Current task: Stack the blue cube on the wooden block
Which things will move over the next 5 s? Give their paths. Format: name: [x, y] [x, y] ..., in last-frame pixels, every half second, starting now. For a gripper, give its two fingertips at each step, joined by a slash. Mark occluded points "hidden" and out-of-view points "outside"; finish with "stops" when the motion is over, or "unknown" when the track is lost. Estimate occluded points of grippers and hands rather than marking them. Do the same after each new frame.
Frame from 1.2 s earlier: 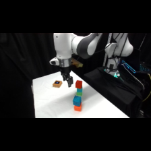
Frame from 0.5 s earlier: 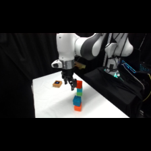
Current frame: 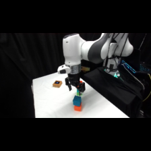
blue cube: [77, 101] [77, 101] [77, 101] [77, 101] [77, 101] [78, 101] [74, 98] [69, 93] [64, 88] [57, 81] [55, 79]
gripper: [70, 90]/[80, 95] [73, 93]/[84, 96] [74, 96]/[85, 99] [73, 98]/[84, 100] [74, 99]/[83, 101] [75, 100]/[81, 102] [73, 100]/[79, 101] [70, 94]/[75, 96] [61, 87]/[66, 89] [55, 79]/[58, 81] [56, 75]/[57, 77]

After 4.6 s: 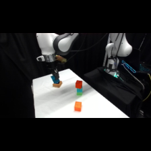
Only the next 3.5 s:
gripper: [55, 78]/[57, 80] [56, 75]/[56, 77] [55, 77]/[55, 79] [56, 77]/[55, 80] [58, 78]/[56, 81] [58, 79]/[57, 82] [59, 78]/[56, 82] [57, 76]/[53, 80]

